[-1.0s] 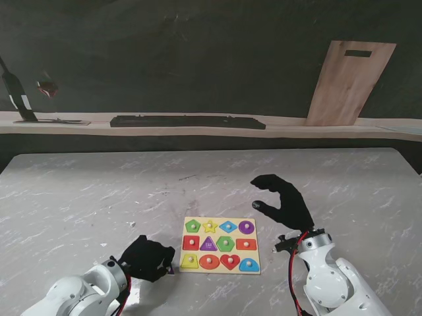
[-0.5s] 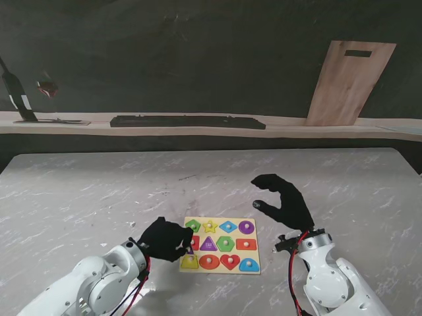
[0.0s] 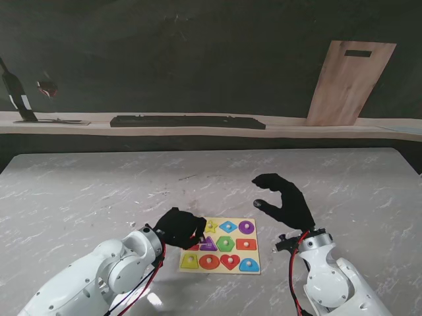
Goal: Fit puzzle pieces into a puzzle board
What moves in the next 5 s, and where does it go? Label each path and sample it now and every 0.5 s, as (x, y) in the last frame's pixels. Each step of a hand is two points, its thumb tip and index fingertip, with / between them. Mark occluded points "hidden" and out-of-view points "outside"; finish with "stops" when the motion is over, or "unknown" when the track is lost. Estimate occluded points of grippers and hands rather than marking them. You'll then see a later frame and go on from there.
purple triangle puzzle piece: (201, 240) (206, 243) stops
left hand: (199, 240)/(202, 237) (205, 243)/(208, 239) (208, 244)/(210, 240) (208, 245)/(211, 241) (208, 245)/(211, 241) (208, 245)/(211, 240) (207, 244)/(211, 240) (207, 244)/(211, 240) (206, 247)/(210, 240) (208, 243)/(210, 231) (214, 233)/(211, 214)

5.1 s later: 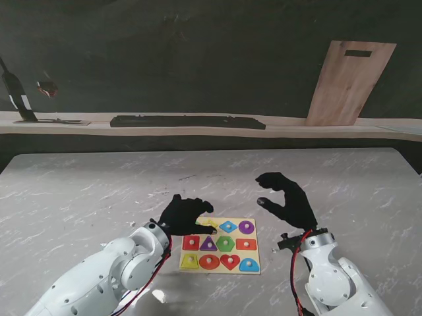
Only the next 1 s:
left hand: (215, 232)/(212, 211) (197, 215)/(192, 190) (166, 215)/(166, 178)
right hand: (258, 201)/(255, 180) (255, 205)/(253, 181) (253, 212)/(250, 184)

